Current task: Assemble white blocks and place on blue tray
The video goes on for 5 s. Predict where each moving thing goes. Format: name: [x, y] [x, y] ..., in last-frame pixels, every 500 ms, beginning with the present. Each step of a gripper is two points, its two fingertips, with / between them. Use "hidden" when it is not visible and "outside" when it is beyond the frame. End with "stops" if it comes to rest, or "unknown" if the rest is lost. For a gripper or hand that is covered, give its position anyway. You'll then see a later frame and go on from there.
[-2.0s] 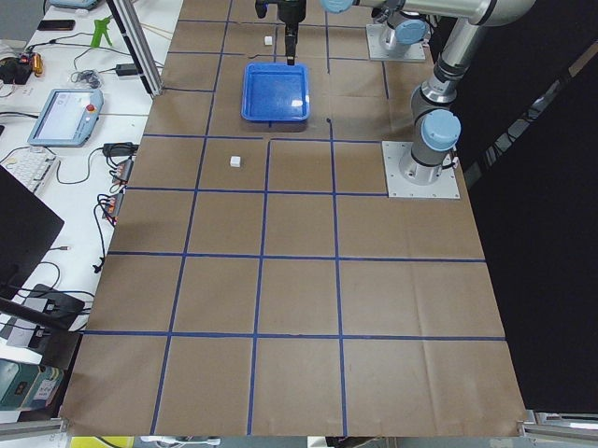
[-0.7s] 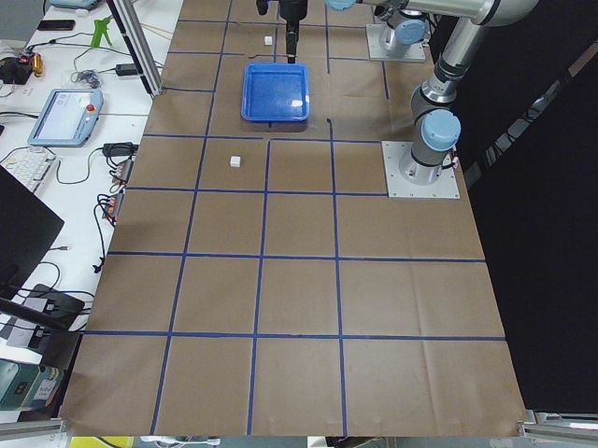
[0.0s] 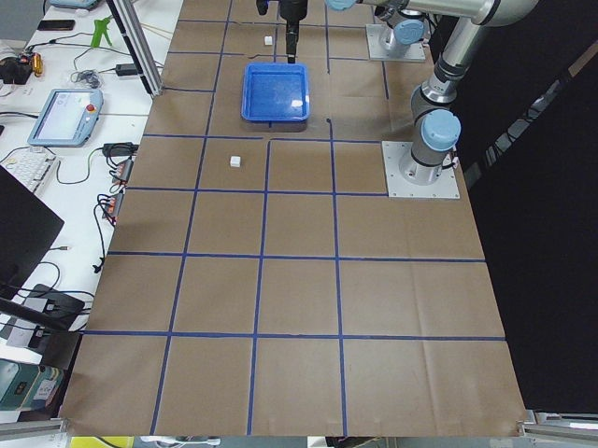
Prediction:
white block: [235, 161] [235, 161] [235, 161] [235, 161] [235, 161] [235, 161] [235, 161] [236, 156] [242, 143] [251, 124] [261, 105]
robot's left gripper: [291, 63]/[293, 46] [288, 64]/[290, 46] [278, 81]/[282, 63] [250, 117]/[257, 98] [233, 149]/[241, 131] [229, 166]/[236, 148] [233, 167]/[237, 156] [232, 161]/[236, 154] [235, 147]/[242, 143] [241, 124]/[250, 123] [256, 102]/[265, 102]
robot's right gripper: outside outside outside outside [281, 10]/[261, 10] [283, 32]/[264, 30] [282, 38]/[264, 37] [280, 40]/[262, 39] [280, 41]/[262, 39] [279, 43]/[263, 42] [275, 44]/[266, 43]

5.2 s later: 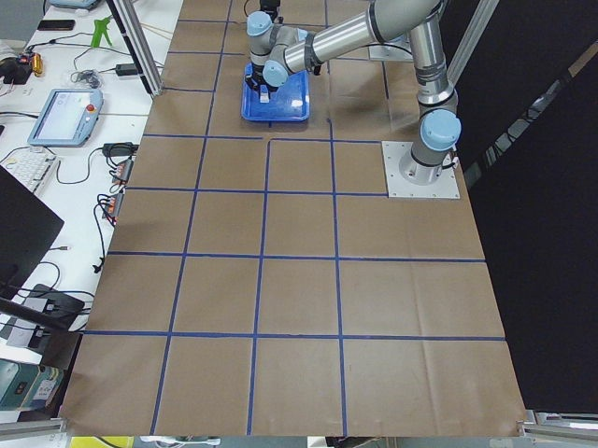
white block: hidden hidden hidden hidden hidden hidden [270, 62] [274, 79] [275, 84] stops
robot's left gripper: [261, 98]/[269, 99] [269, 94]/[277, 95] [271, 96]/[279, 96] [264, 87]/[284, 89] [264, 71]/[287, 72] [272, 57]/[296, 55] [278, 62]/[297, 54] [279, 64]/[290, 50] [281, 63]/[291, 48] stops
robot's right gripper: [273, 43]/[266, 42] [269, 35]/[261, 34] [271, 27]/[263, 26] [273, 29]/[265, 29] [274, 38]/[266, 38] [276, 52]/[268, 52] [277, 69]/[269, 69] [281, 82]/[273, 82] [281, 87]/[273, 87] stops

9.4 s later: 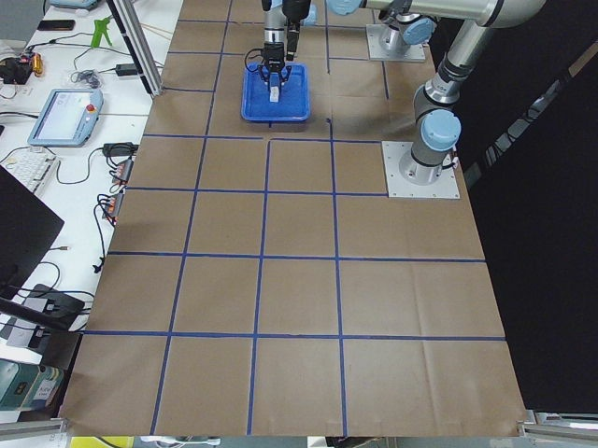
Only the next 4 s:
robot's right gripper: [282, 93]/[270, 92] [281, 83]/[261, 81] [282, 62]/[263, 58] [282, 33]/[271, 27] [290, 10]/outside outside outside stops

